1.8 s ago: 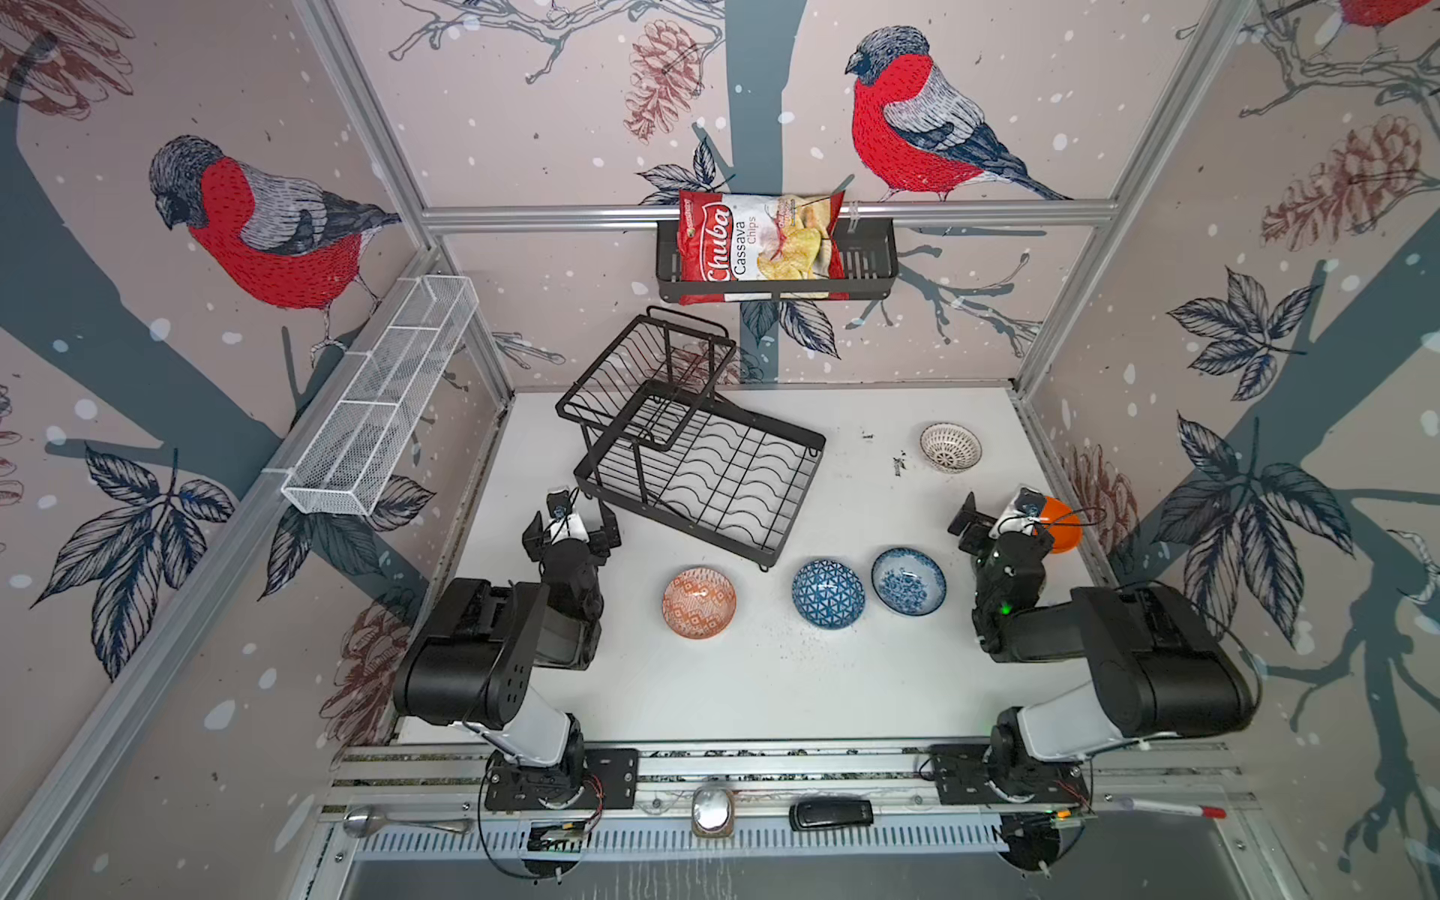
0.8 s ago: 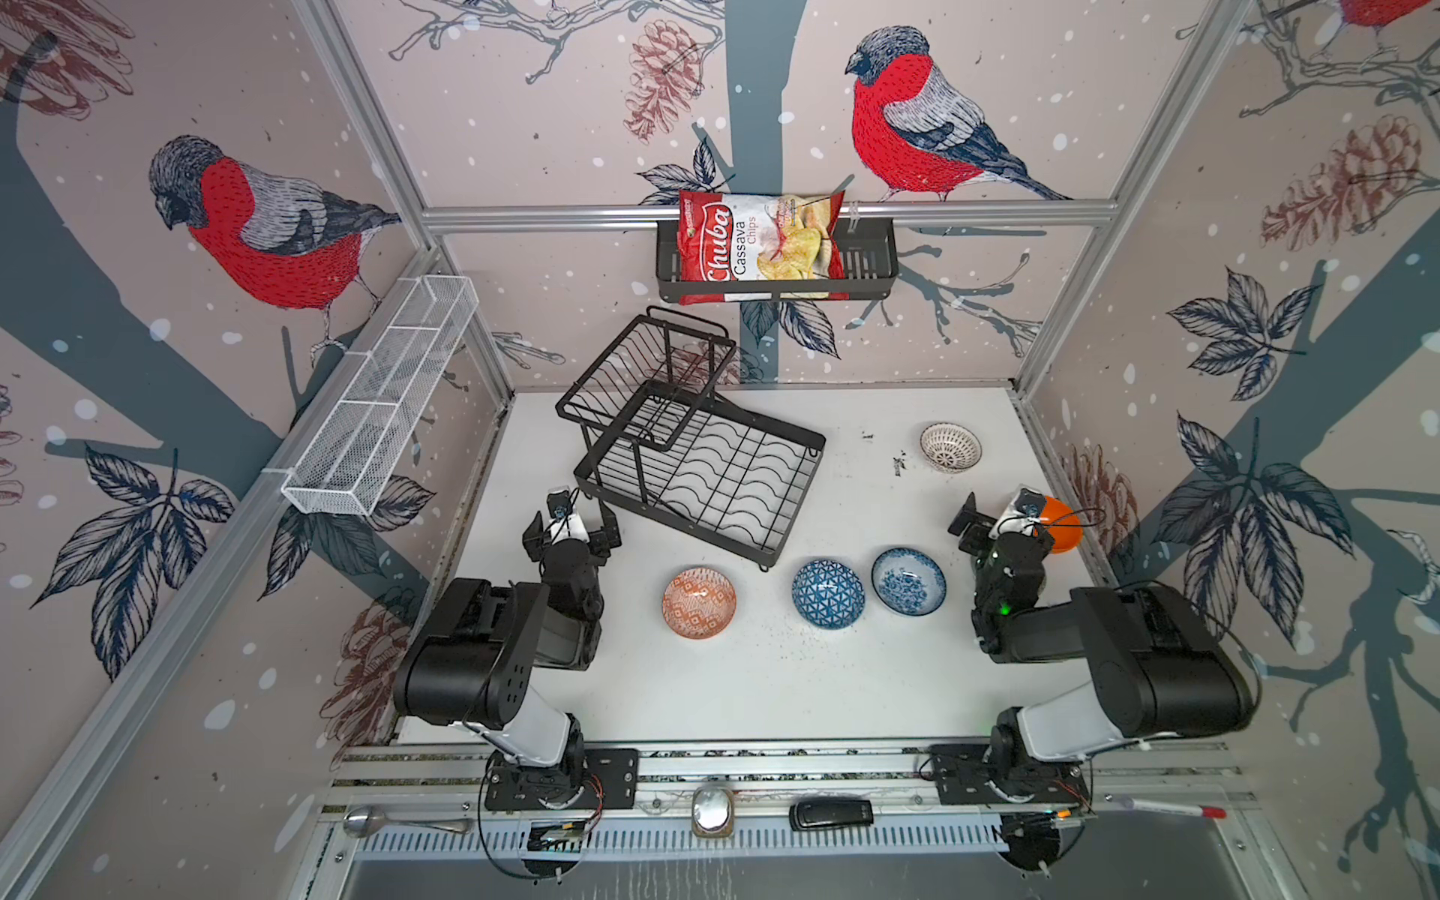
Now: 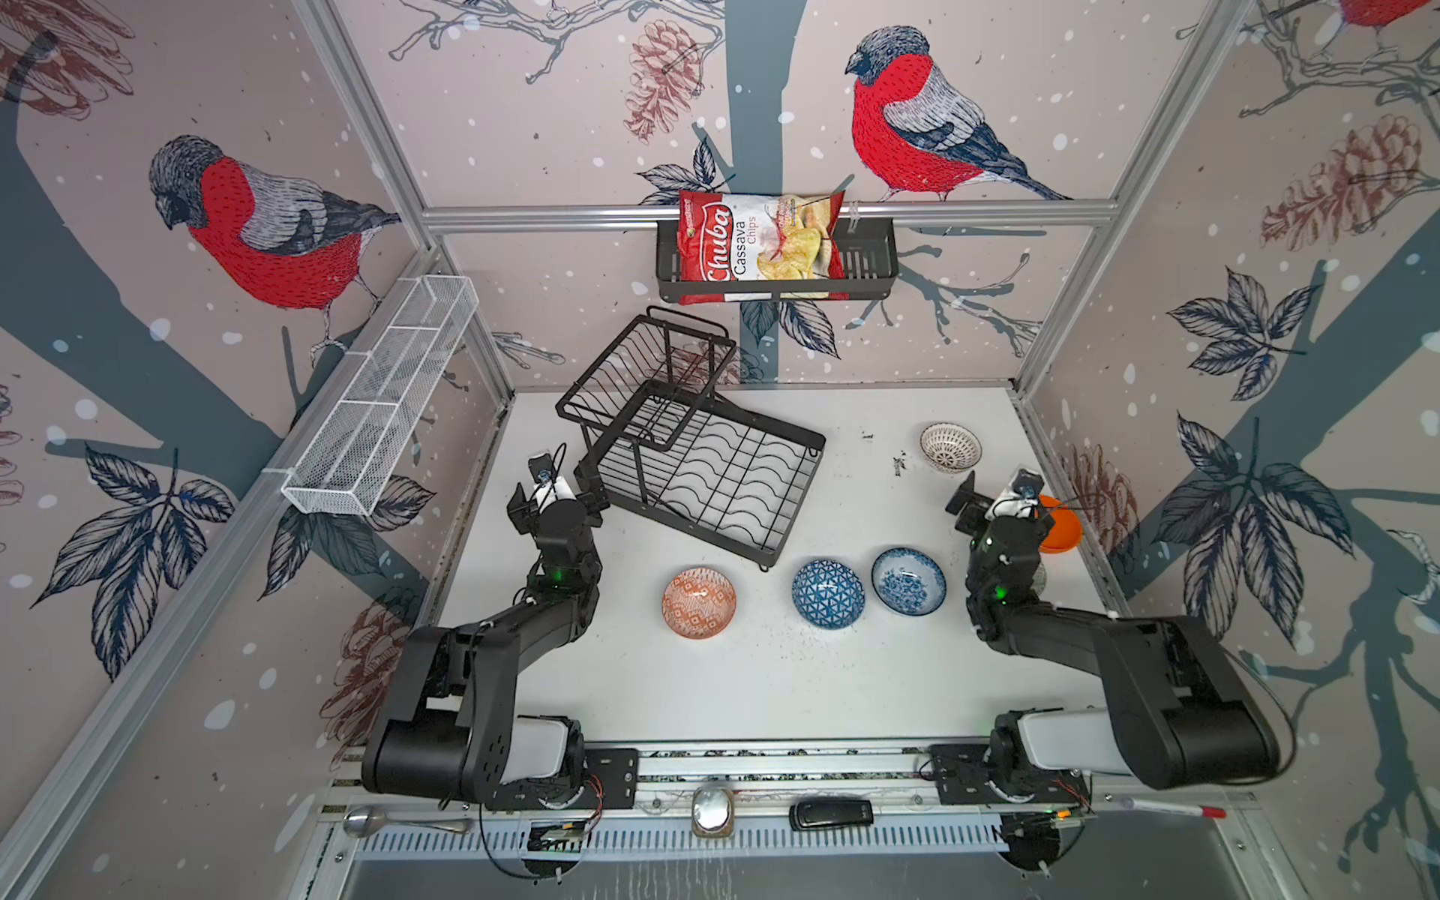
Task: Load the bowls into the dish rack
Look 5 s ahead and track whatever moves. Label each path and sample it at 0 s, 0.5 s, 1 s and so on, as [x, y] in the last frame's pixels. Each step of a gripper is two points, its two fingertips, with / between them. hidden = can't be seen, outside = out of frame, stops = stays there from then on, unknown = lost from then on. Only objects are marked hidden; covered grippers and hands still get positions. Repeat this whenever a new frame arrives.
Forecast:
black wire dish rack: [688, 441] [688, 441] [688, 441] [688, 441] [688, 441] [691, 441] [694, 441] [708, 438] [715, 436] [717, 436] [732, 435]
robot's left gripper: [521, 486]/[577, 466] [503, 527]/[552, 488] [530, 552]/[573, 517] [545, 550]/[593, 524] [573, 535]/[619, 516] [598, 523]/[642, 511] stops
robot's right gripper: [974, 474]/[1032, 496] [986, 453]/[1038, 489] [883, 441]/[935, 456] [806, 478]/[845, 482] [784, 491]/[808, 493] [792, 481]/[803, 482] [807, 469]/[814, 470] [824, 458]/[829, 459] [828, 454]/[856, 456] [827, 479]/[842, 480] [847, 473]/[852, 474]

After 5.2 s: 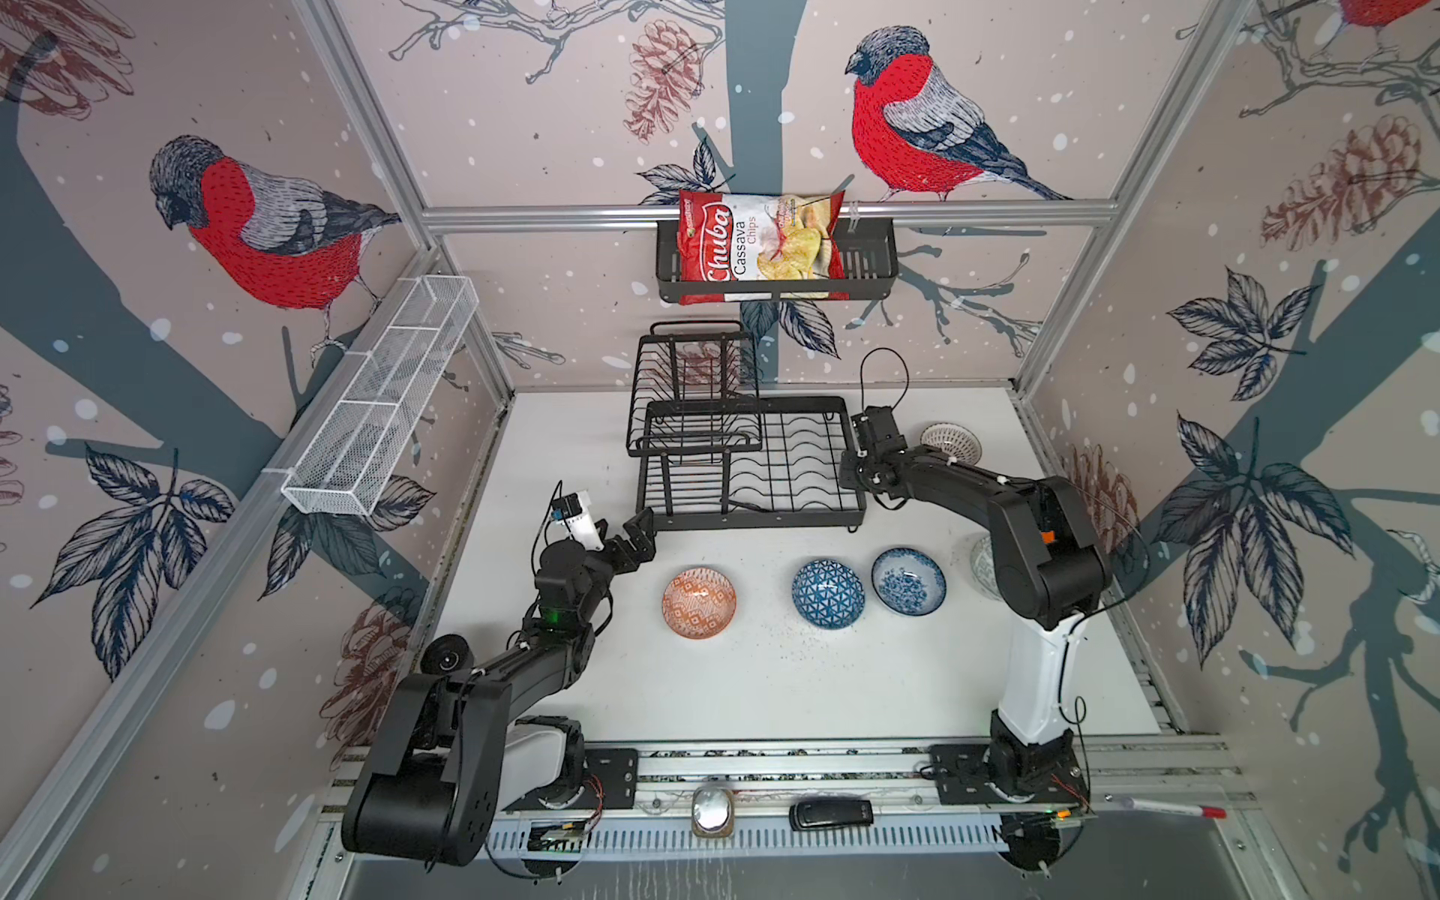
orange patterned bowl with blue-white exterior: [700, 601] [700, 601] [700, 601] [700, 601] [700, 601] [700, 601] [699, 601] [698, 600] [699, 596] [684, 579] [628, 540]
robot's left gripper: [606, 522]/[650, 511] [603, 528]/[646, 514] [611, 528]/[652, 506] [612, 542]/[652, 514] [609, 566]/[655, 541] [638, 591]/[681, 575] [647, 599]/[677, 591] [658, 600]/[673, 596] [670, 601]/[673, 600] [658, 586]/[662, 585] [600, 551]/[604, 549]
robot's right gripper: [852, 472]/[858, 473] [853, 468]/[864, 470] [843, 465]/[864, 469] [845, 459]/[896, 467] [838, 457]/[888, 467] [847, 464]/[902, 474] [851, 464]/[908, 476] stops

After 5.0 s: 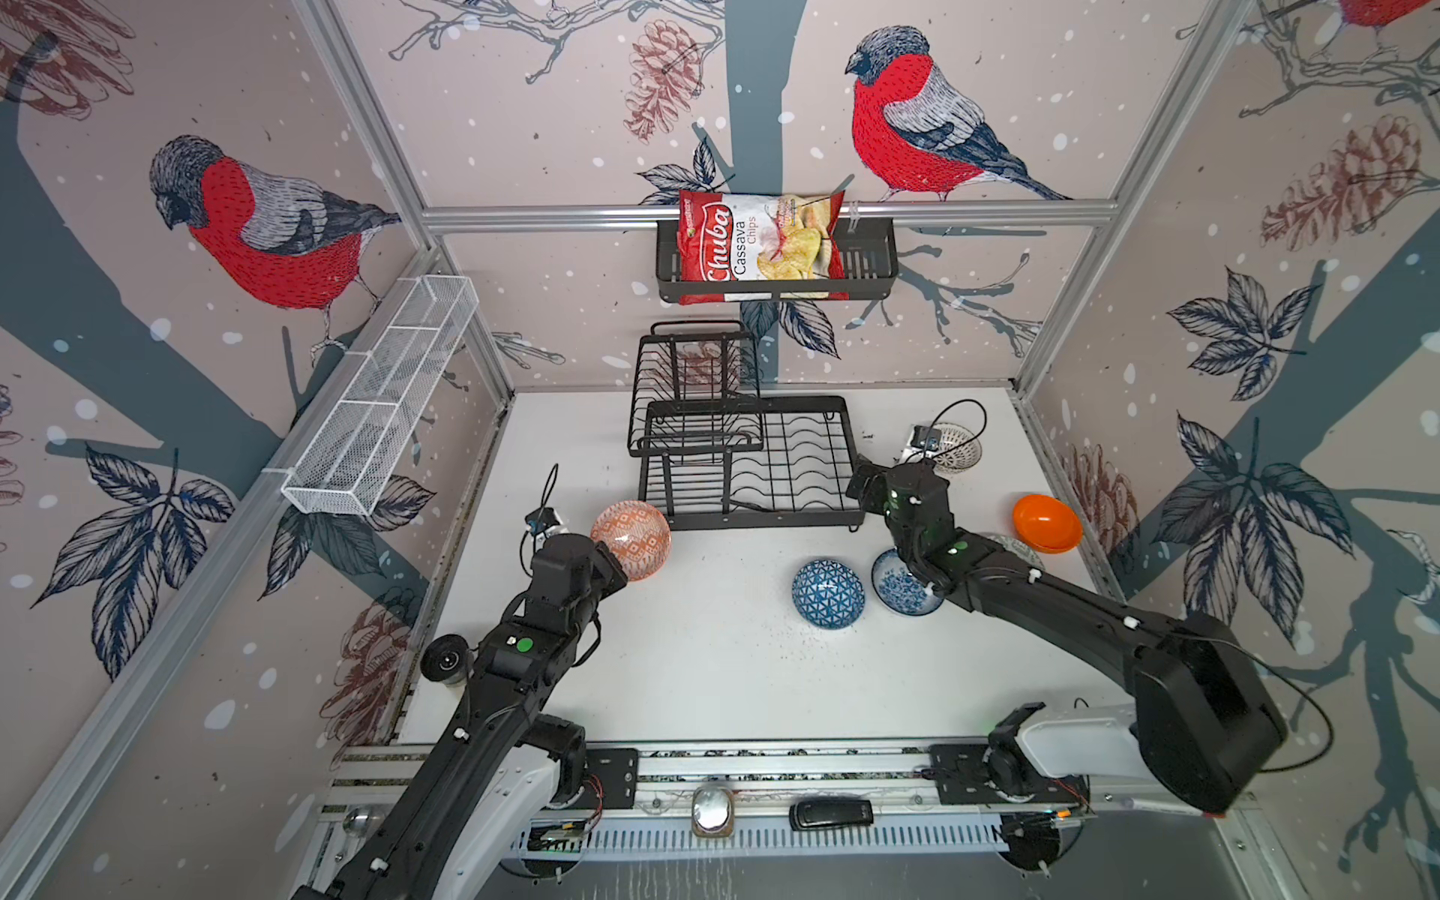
orange patterned bowl with blue-white exterior: [628, 540] [580, 418] [666, 342] [740, 306] [785, 308] [796, 313] [792, 326] [786, 325] [792, 320] [804, 314] [816, 327]
robot's left gripper: [600, 551]/[604, 549] [548, 433]/[553, 430] [629, 343]/[634, 342] [701, 307]/[706, 306] [743, 307]/[748, 307] [761, 315]/[766, 315] [760, 327]/[765, 326] [751, 331]/[757, 331] [755, 329]/[761, 329] [758, 330]/[776, 330] [743, 343]/[782, 345]
robot's right gripper: [859, 458]/[914, 470] [854, 447]/[910, 459] [862, 325]/[917, 348] [857, 285]/[888, 324] [831, 274]/[839, 322] [810, 266]/[806, 313] [809, 264]/[803, 298] [794, 287]/[792, 294] [797, 293]/[795, 297] [808, 299]/[807, 301] [821, 306]/[820, 309]

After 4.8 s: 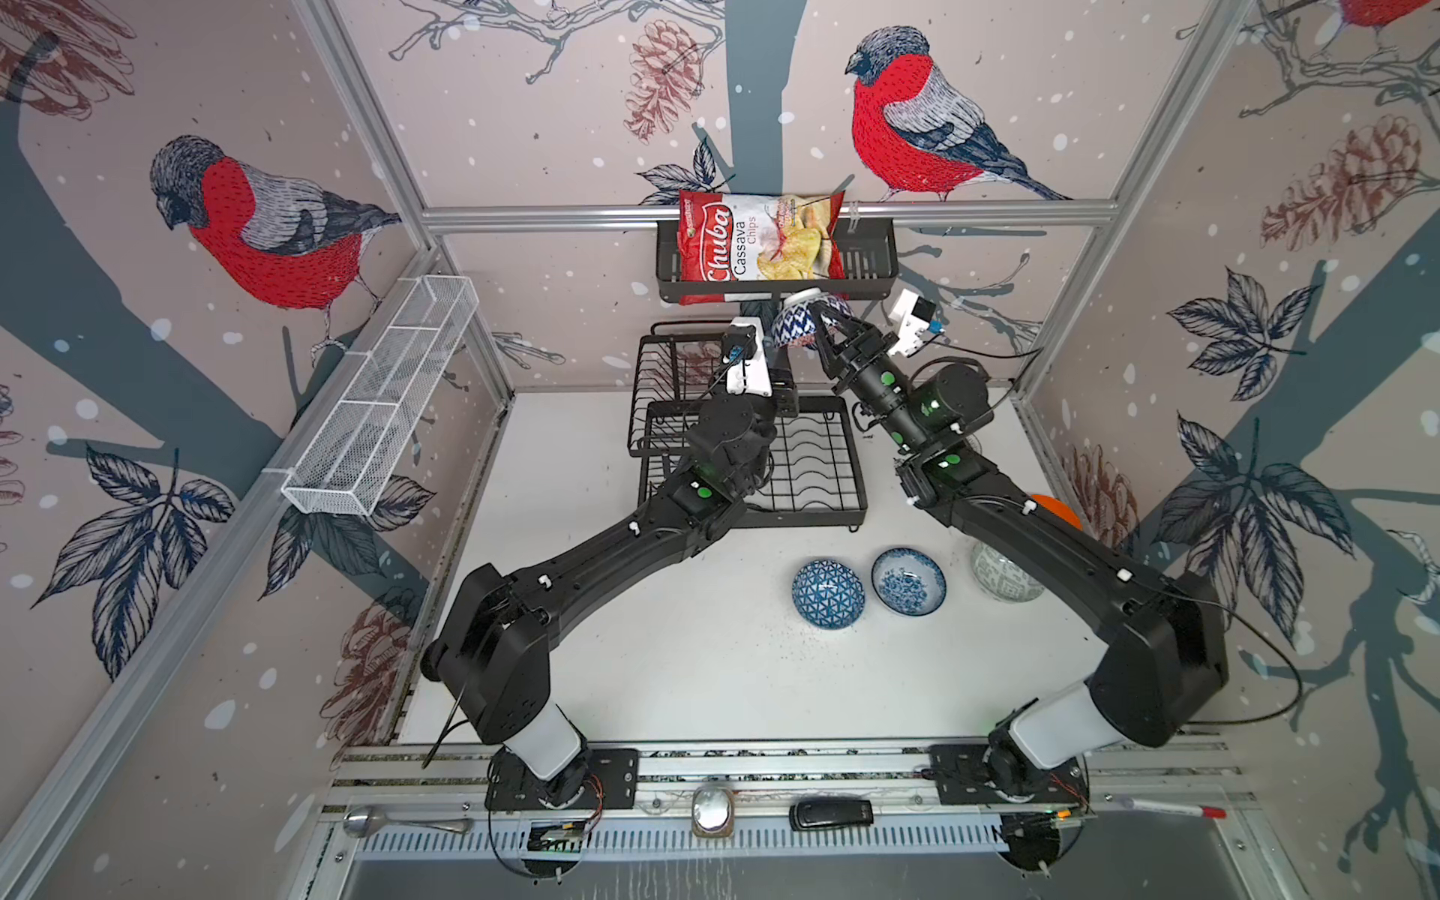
orange patterned bowl with blue-white exterior: [808, 317] [832, 346] [855, 376] [845, 403] [817, 409] [789, 399] [771, 407] [754, 415] stops
robot's left gripper: [750, 337]/[782, 338] [734, 361]/[781, 369] [685, 361]/[751, 368] [705, 372]/[764, 393] [704, 387]/[759, 420] [694, 387]/[747, 424] stops
robot's right gripper: [815, 304]/[813, 307] [827, 328]/[826, 330] [851, 365]/[850, 367] [843, 401]/[843, 402] [808, 399]/[808, 401] [779, 386]/[779, 387] [758, 392]/[758, 394] [745, 395]/[744, 397] stops

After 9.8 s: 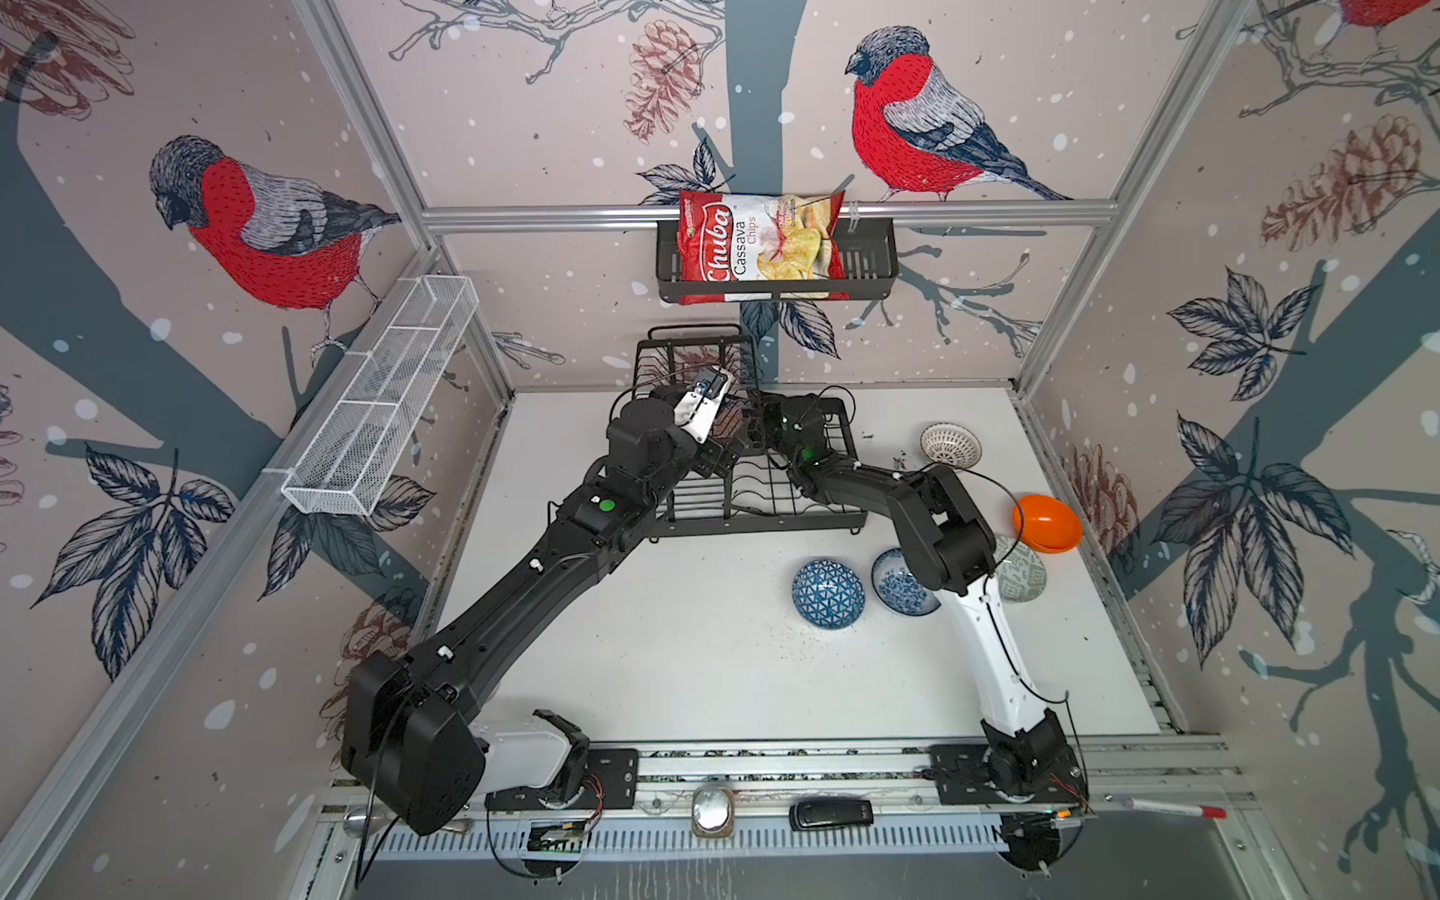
robot's left gripper: [690, 388]/[744, 422] [689, 387]/[744, 421] [682, 388]/[738, 419] [675, 388]/[732, 420] [734, 372]/[793, 407] [751, 460]/[810, 483] [750, 543]/[807, 555] [742, 566]/[798, 576] [737, 567]/[793, 576] stops
robot's right gripper: [747, 388]/[743, 407] [760, 387]/[752, 424] [779, 391]/[770, 436] [798, 371]/[799, 415] [834, 383]/[857, 419] [864, 437]/[906, 462] [878, 483]/[926, 501] [844, 553]/[882, 555] [840, 572]/[868, 571] [839, 576]/[863, 575] [846, 584]/[856, 584]

